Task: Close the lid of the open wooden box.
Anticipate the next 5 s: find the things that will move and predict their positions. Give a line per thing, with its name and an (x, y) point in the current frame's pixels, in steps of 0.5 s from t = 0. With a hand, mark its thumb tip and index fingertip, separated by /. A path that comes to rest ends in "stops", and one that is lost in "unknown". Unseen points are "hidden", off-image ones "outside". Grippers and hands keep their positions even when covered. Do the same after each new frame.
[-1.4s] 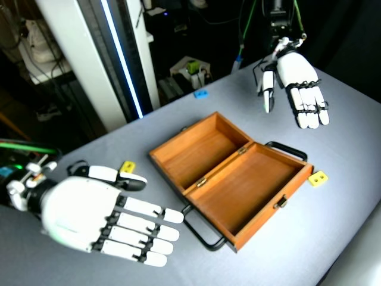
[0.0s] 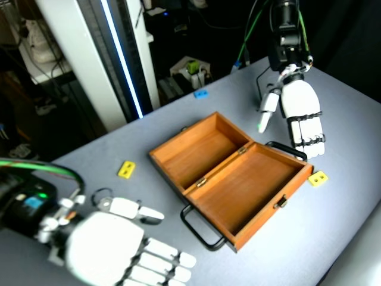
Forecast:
wooden box lid: (248, 192) (248, 192) (248, 191) (245, 176) (234, 154) (214, 132) (209, 130) (205, 129) (202, 129) (200, 132) (199, 133)
left robot hand: (163, 219)/(195, 262) (173, 213)/(206, 252) (175, 212)/(209, 248) (176, 203)/(212, 234) (174, 184)/(216, 211) (162, 155)/(211, 178) (156, 144)/(205, 165) (154, 141)/(202, 159) (149, 143)/(196, 160) (145, 150)/(192, 163) (143, 149)/(190, 159)
right robot hand: (261, 132)/(301, 159) (255, 138)/(294, 161) (254, 139)/(293, 160) (256, 131)/(296, 156) (259, 116)/(295, 146) (257, 95)/(283, 135) (252, 88)/(279, 119) (248, 87)/(273, 110) (246, 83)/(275, 101) (252, 82)/(284, 98) (251, 83)/(283, 99)

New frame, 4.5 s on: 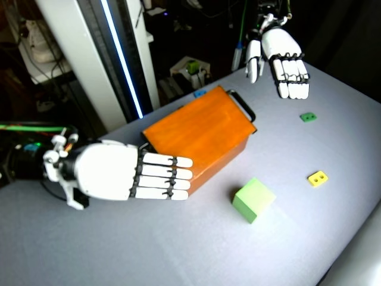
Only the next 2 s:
wooden box lid: (200, 132) (199, 133) (199, 136) (198, 138) (197, 139)
left robot hand: (145, 150)/(192, 163) (143, 149)/(190, 159) (143, 143)/(189, 152) (144, 137)/(188, 145) (144, 133)/(187, 141)
right robot hand: (252, 82)/(284, 98) (251, 83)/(283, 99) (255, 82)/(294, 90) (258, 81)/(304, 82) (260, 80)/(311, 77)

